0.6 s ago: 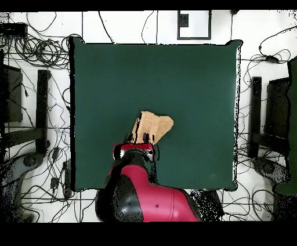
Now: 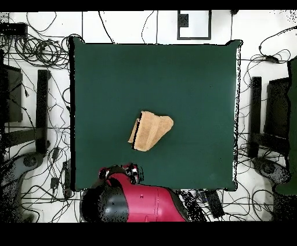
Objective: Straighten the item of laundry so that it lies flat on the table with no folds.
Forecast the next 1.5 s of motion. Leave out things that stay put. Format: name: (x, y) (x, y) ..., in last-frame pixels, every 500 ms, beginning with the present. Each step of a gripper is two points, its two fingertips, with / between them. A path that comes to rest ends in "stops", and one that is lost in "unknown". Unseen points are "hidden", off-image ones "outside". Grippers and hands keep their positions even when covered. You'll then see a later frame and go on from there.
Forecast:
black two-finger gripper on red arm: (114, 167)/(129, 166) (118, 157)/(133, 157) (123, 136)/(138, 135) (114, 153)/(129, 152)

